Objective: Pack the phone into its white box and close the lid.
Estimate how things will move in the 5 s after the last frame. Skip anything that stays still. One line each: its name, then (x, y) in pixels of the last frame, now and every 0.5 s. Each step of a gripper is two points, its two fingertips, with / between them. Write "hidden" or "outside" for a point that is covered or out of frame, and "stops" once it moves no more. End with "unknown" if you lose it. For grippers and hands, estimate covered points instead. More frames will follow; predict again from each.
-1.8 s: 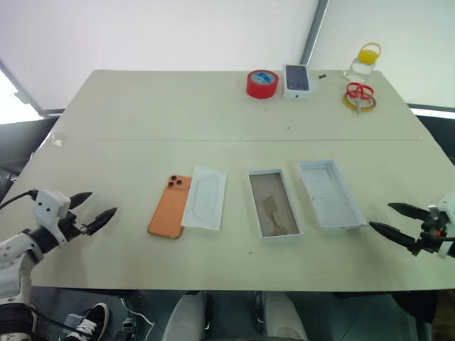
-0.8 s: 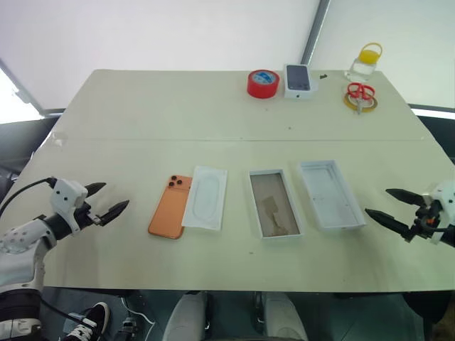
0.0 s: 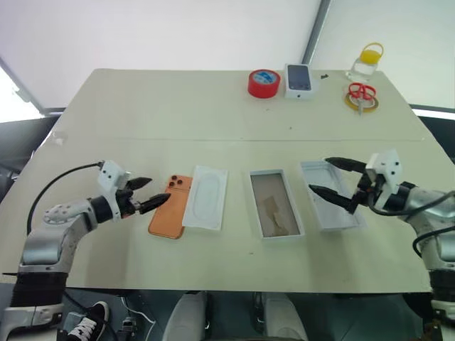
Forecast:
white insert tray: (205, 198) (205, 198) (218, 198) (223, 200) (227, 201) (222, 193) (218, 181) (225, 166) (239, 166) (253, 178) (259, 181)
white box base: (275, 204) (275, 204) (275, 204) (275, 204) (275, 204) (275, 204) (275, 204) (270, 193) (262, 188) (258, 190) (258, 190)
left gripper: (152, 179)/(171, 194) (195, 210)/(201, 209) (215, 198)/(221, 197) (214, 200)/(218, 198) (212, 201)/(215, 200) (205, 192)/(208, 190) (201, 180)/(204, 178) (207, 167)/(209, 165) (220, 166)/(223, 165) (235, 176)/(238, 175) (242, 178)/(245, 177)
right gripper: (325, 159)/(309, 185) (323, 163)/(306, 188) (323, 162)/(306, 188) (323, 159)/(306, 185) (323, 157)/(306, 183) (303, 180)/(291, 210) (284, 214)/(281, 236) (271, 218)/(269, 227) (257, 208)/(256, 226) (280, 193)/(275, 217) (297, 183)/(289, 205)

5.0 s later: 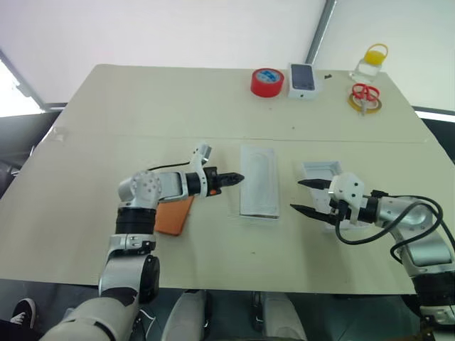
orange phone: (171, 207) (171, 207) (171, 207) (171, 207) (171, 207) (171, 207) (174, 205) (177, 203) (176, 197) (177, 188) (178, 183)
white insert tray: (259, 181) (258, 186) (258, 189) (257, 188) (253, 187) stops
left gripper: (242, 178)/(245, 177) (242, 173)/(245, 171) (217, 166)/(224, 168) (173, 165)/(184, 171) (159, 180)/(167, 181) (160, 196)/(166, 195) (173, 205)/(180, 204) (183, 205)/(189, 203) (183, 198)/(187, 196) (185, 188)/(187, 186) (186, 182)/(189, 180)
right gripper: (297, 183)/(289, 205) (282, 178)/(279, 190) (266, 179)/(266, 183) (250, 182)/(250, 184) (230, 170)/(231, 173) (205, 188)/(206, 190) (193, 196)/(194, 199) (192, 197)/(192, 200) (196, 190)/(196, 193) (221, 196)/(223, 214) (245, 208)/(247, 235)

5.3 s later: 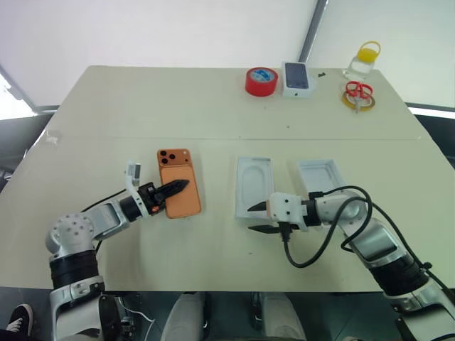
orange phone: (178, 183) (196, 177) (213, 173) (228, 176) (230, 176) (237, 182) (237, 186) (237, 187) (246, 189) (291, 197) (288, 202)
white insert tray: (254, 188) (242, 187) (234, 187) (234, 187) (235, 187) (236, 187) (236, 187) (236, 187) (245, 188) (290, 197) (289, 202)
white box base: (254, 189) (242, 189) (234, 188) (235, 188) (235, 188) (235, 188) (235, 188) (235, 188) (244, 190) (290, 198) (289, 204)
white box lid with phone picture: (332, 195) (332, 195) (332, 195) (332, 195) (332, 195) (332, 195) (332, 195) (332, 195) (334, 195) (343, 196) (343, 195)
left gripper: (186, 183)/(189, 181) (204, 178)/(206, 176) (221, 175)/(224, 172) (235, 178)/(238, 176) (239, 175)/(247, 170) (239, 176)/(246, 172) (230, 178)/(235, 175) (222, 184)/(225, 181) (224, 189)/(226, 187) (269, 194)/(271, 193) (260, 193)/(262, 193)
right gripper: (247, 210)/(247, 227) (235, 213)/(235, 222) (235, 205)/(234, 215) (258, 186)/(256, 200) (265, 180)/(262, 195) (265, 177)/(262, 191) (263, 178)/(261, 189) (262, 180)/(261, 186) (268, 184)/(268, 185) (306, 194)/(306, 196) (305, 194)/(306, 196)

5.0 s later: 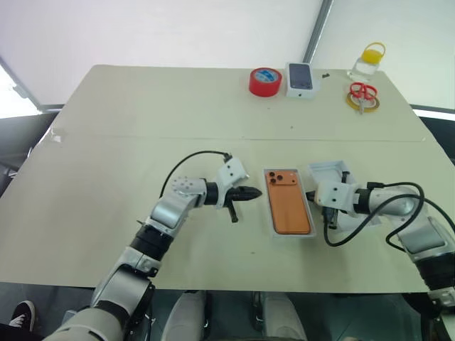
white box lid with phone picture: (343, 195) (351, 193) (356, 192) (355, 192) (352, 191) (346, 188) (319, 187) (287, 190) (255, 193) (268, 194) (283, 195)
left gripper: (260, 193)/(262, 193) (234, 179)/(240, 193) (212, 172)/(222, 200) (208, 175)/(217, 206) (208, 178)/(218, 210) (208, 182)/(220, 213) (218, 182)/(227, 205) (230, 184)/(236, 196) (242, 185)/(245, 187) (251, 187)/(254, 188) (261, 185)/(263, 187)
right gripper: (305, 194)/(306, 196) (315, 190)/(316, 192) (325, 192)/(326, 194) (317, 205)/(319, 207) (319, 208)/(320, 210) (331, 200)/(332, 202) (306, 196)/(307, 198) (278, 195)/(279, 196) (250, 193)/(251, 195) (281, 187)/(283, 189) (317, 179)/(321, 182)

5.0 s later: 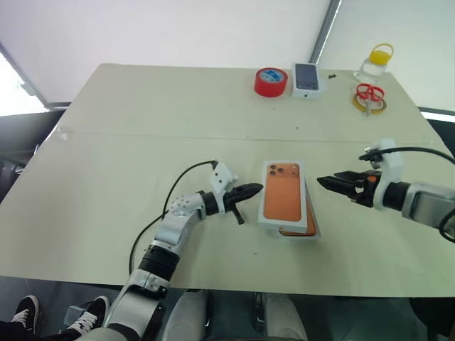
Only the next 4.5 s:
white box lid with phone picture: (283, 195) (285, 197) (285, 197) (296, 201) (300, 205) (299, 205) (300, 207) (296, 208) stops
left gripper: (261, 185)/(263, 187) (247, 178)/(250, 179) (262, 185)/(264, 187) (269, 192)/(271, 194) (272, 198)/(274, 199) (267, 201)/(269, 202) (277, 160)/(279, 162) (280, 181)/(282, 183) (229, 169)/(240, 181) (193, 160)/(211, 180)
right gripper: (317, 179)/(321, 182) (316, 175)/(317, 178) (311, 185)/(312, 187) (315, 192)/(316, 193) (318, 200)/(319, 202) (320, 211)/(321, 213) (331, 190)/(332, 193) (305, 226)/(306, 228) (324, 196)/(314, 209) (337, 179)/(318, 200)

